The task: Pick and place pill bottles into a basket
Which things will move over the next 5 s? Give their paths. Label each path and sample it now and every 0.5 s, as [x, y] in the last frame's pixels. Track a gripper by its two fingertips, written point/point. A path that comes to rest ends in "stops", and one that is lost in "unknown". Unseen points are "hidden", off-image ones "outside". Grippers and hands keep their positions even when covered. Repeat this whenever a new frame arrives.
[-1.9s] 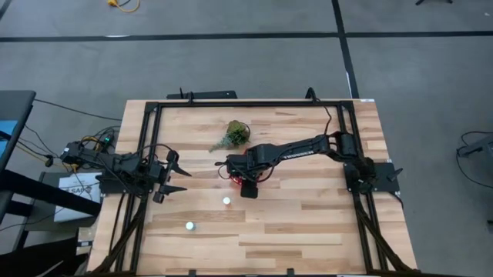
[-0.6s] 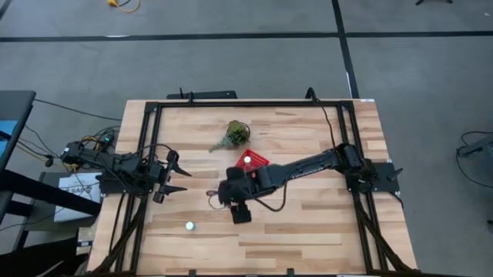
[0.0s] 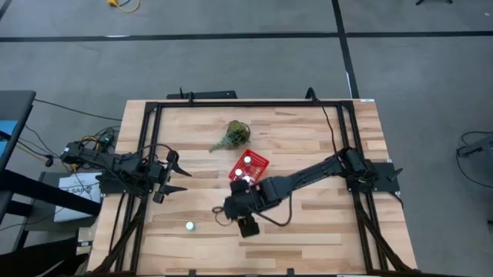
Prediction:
robot's right gripper: [235, 219]/[232, 206] [246, 216]/[242, 201] [272, 199]/[269, 184] [301, 192]/[296, 177] [312, 190]/[306, 175] [315, 187]/[311, 172] [313, 177]/[310, 165] [310, 174]/[308, 164] [305, 171]/[304, 163] [305, 170]/[304, 162] [307, 177]/[305, 168]

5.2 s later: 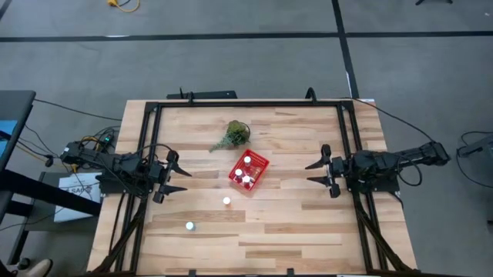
white-capped pill bottle: [226, 202] [226, 202] [226, 202] [226, 202] [226, 202] [226, 202] [226, 202] [227, 198] [239, 192] [244, 180] [250, 167]
robot's left gripper: [191, 177]/[187, 189] [191, 177]/[187, 189] [195, 168]/[195, 178] [205, 176]/[205, 187] [218, 189]/[218, 201] [228, 195]/[227, 206] [230, 195]/[229, 206] [231, 196]/[231, 201] [244, 188]/[243, 194] [250, 161]/[251, 166] [254, 164]/[254, 170]

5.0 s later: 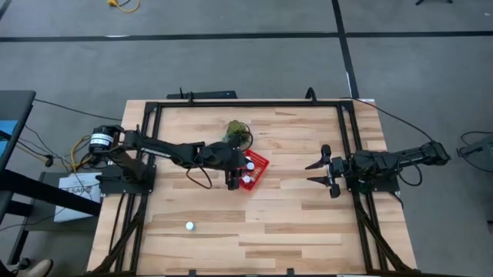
robot's left gripper: [254, 164]/[254, 170] [257, 162]/[257, 167] [259, 160]/[260, 165] [259, 161]/[259, 167] [259, 159]/[260, 167] [258, 157]/[260, 166] [249, 174]/[248, 183] [217, 201]/[218, 214] [200, 216]/[202, 229] [190, 220]/[194, 233] [188, 215]/[193, 228]

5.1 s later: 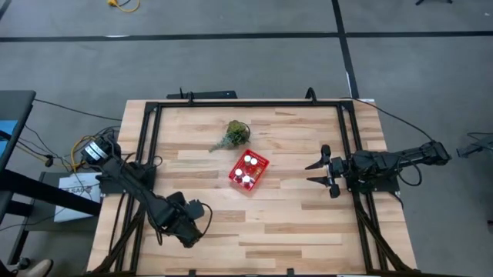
robot's left gripper: [188, 214]/[194, 227] [186, 220]/[191, 233] [189, 218]/[193, 231] [194, 216]/[196, 222] [221, 197]/[222, 203] [246, 168]/[247, 173] [251, 165]/[251, 170] [250, 168]/[251, 173] [243, 170]/[243, 174] [245, 167]/[246, 173] [245, 165]/[245, 175]

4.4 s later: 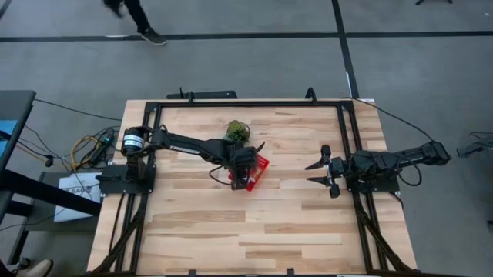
robot's left gripper: [245, 167]/[245, 173] [245, 165]/[245, 175] [245, 160]/[245, 172] [245, 156]/[245, 170] [221, 154]/[220, 169] [200, 155]/[198, 170] [193, 162]/[191, 176] [186, 164]/[184, 178] [189, 168]/[186, 182] [190, 171]/[187, 185] [193, 174]/[189, 188]

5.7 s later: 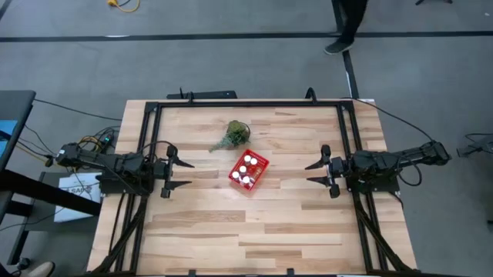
robot's right gripper: [306, 178]/[305, 170] [306, 178]/[305, 169] [312, 173]/[310, 164] [309, 172]/[308, 162] stops

